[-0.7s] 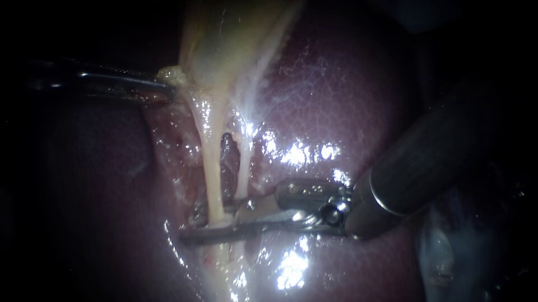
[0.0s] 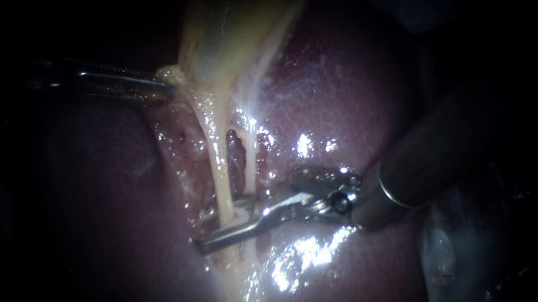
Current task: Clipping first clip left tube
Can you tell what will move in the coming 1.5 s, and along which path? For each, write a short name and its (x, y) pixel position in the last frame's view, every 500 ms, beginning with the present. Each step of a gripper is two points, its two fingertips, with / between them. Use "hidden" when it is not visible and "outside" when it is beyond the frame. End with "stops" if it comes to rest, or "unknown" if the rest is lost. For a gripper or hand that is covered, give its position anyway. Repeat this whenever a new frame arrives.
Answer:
white surgical clip: (229, 219) (251, 208) (236, 230) (227, 233)
right gripper: (197, 246)/(201, 215) (229, 237)/(221, 207) (216, 257)/(206, 224) (205, 255)/(196, 232)

